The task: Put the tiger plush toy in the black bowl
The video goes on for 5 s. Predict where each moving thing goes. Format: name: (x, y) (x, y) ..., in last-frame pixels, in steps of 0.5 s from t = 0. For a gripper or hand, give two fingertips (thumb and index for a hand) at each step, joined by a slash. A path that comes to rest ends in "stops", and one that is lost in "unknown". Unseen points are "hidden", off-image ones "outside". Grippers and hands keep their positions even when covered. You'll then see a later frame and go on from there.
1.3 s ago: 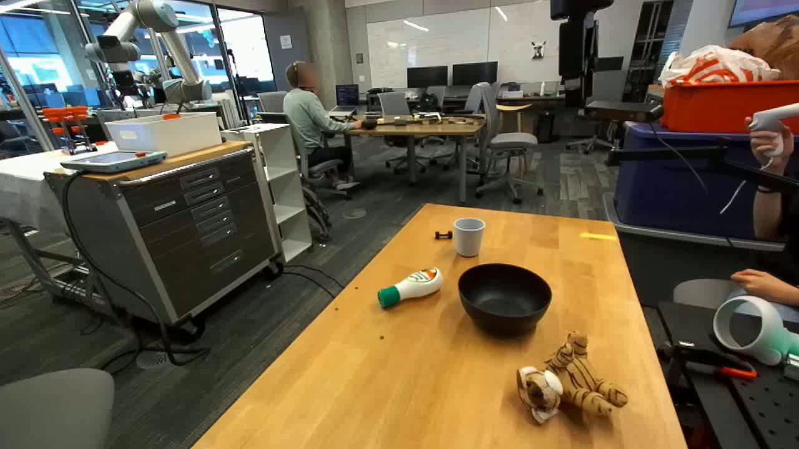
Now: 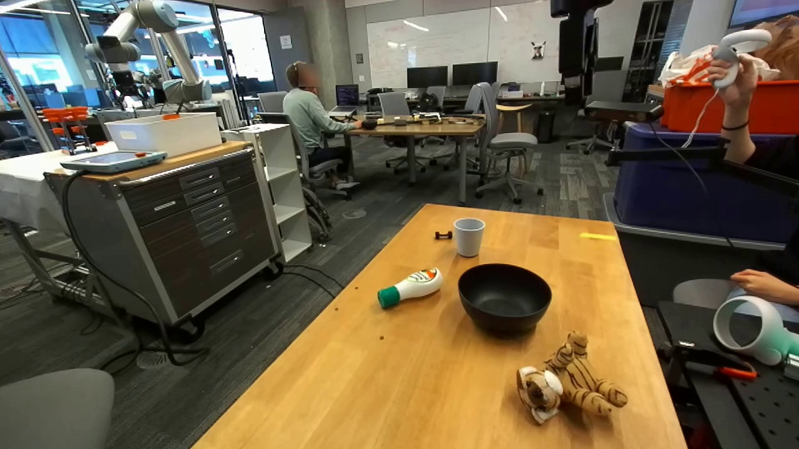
tiger plush toy: (569, 380) (569, 380) (569, 380) (569, 380) (569, 380) (566, 377) (569, 380) (571, 382) (563, 373) (543, 347) (542, 317)
human hand on the left: (728, 54)/(708, 67) (778, 79)/(765, 94) outside (797, 165)/(787, 172) (788, 191)/(770, 196) outside outside (784, 167)/(767, 170) (789, 143)/(773, 150) outside outside
gripper: (585, 96)/(575, 106) (596, 139)/(605, 152) (618, 207)/(654, 233) (576, 222)/(611, 255) (565, 280)/(604, 322) (572, 345)/(614, 394) (580, 380)/(607, 417) (594, 403)/(600, 411) (590, 396)/(592, 401) (571, 365)/(572, 368) (574, 332)/(576, 334)

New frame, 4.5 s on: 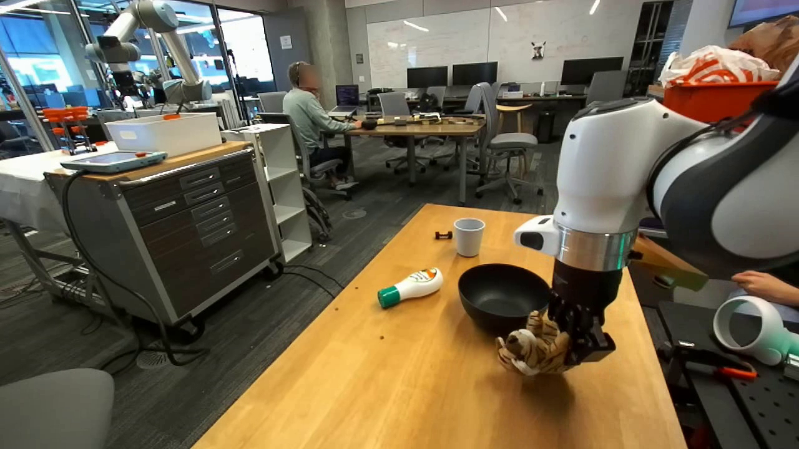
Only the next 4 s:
tiger plush toy: (542, 345) (542, 315) (537, 268) (530, 248) (520, 241) (504, 256) (492, 274) (489, 285) (489, 286)
human hand on the left: outside outside (752, 107)/(728, 115) (707, 117)/(688, 124) (668, 128)/(653, 137) (662, 141)/(647, 153) (662, 144)/(646, 157) (683, 121)/(666, 133) (705, 100)/(688, 111)
gripper: (570, 363)/(572, 366) (574, 329)/(576, 331) (569, 279)/(570, 281) (562, 255)/(563, 256) (531, 249)/(530, 249) (510, 265)/(510, 265) (510, 275)/(505, 282) (511, 263)/(497, 282) (521, 238)/(509, 261)

